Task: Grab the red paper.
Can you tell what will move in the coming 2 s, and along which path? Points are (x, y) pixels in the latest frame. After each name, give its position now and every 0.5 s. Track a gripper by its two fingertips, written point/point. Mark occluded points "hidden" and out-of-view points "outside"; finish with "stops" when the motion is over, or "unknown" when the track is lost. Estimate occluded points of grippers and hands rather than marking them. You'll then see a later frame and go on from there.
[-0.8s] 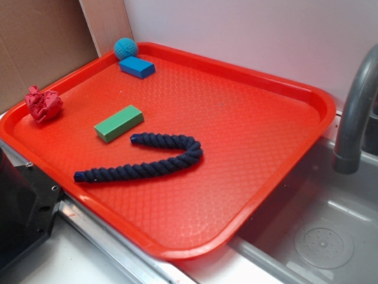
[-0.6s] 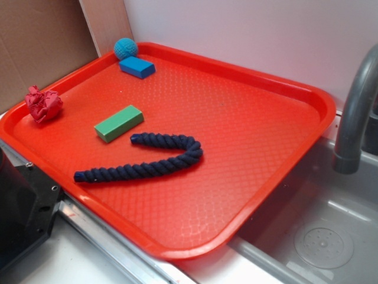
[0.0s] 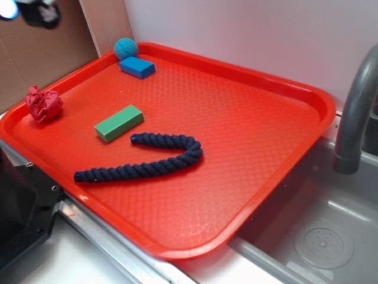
robot's right gripper: (18, 25)/(52, 31) (44, 59)/(76, 69) (12, 78)/(43, 88) (31, 106)/(57, 116) (40, 107)/(58, 114)

